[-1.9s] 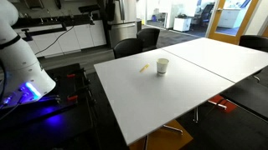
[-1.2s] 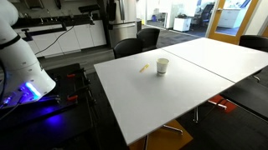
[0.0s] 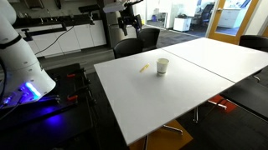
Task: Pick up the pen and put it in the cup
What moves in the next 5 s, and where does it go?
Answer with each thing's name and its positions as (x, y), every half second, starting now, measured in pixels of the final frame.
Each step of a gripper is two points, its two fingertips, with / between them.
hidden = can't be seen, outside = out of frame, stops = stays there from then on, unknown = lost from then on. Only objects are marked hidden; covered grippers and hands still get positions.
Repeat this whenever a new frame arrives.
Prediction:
gripper: (138, 36)/(127, 36) (142, 42)/(131, 42) (143, 46)/(132, 45) (145, 47)/(134, 46) (148, 53)/(137, 52) (146, 56)/(136, 54) (146, 60)/(136, 58) (148, 63)/(138, 61) (149, 65)/(139, 63) (149, 67)/(141, 65) (148, 68)/(141, 66)

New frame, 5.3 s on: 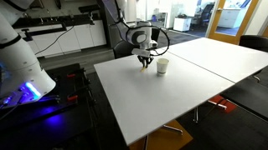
yellow pen: (144, 68) (145, 67) (147, 60) (154, 54) (159, 49) (161, 48) (163, 49) (166, 51) (167, 52) (167, 53) (167, 55)
gripper: (147, 67)/(144, 66) (147, 66)/(145, 66) (149, 60)/(147, 60) (155, 53)/(153, 53) (162, 47)/(160, 47) (163, 46)/(162, 47) (165, 47)/(165, 47) (169, 48)/(169, 48) (171, 48)/(170, 49) (170, 50)/(170, 50) (169, 53)/(168, 53)

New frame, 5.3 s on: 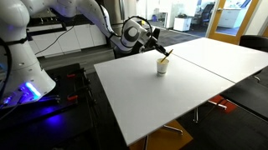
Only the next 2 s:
yellow pen: (167, 56) (166, 57) (161, 62) (161, 65) (161, 65)
gripper: (168, 54)/(168, 54) (168, 55)/(167, 55) (167, 57)/(166, 56) (167, 54)/(164, 54) (166, 47)/(163, 46)

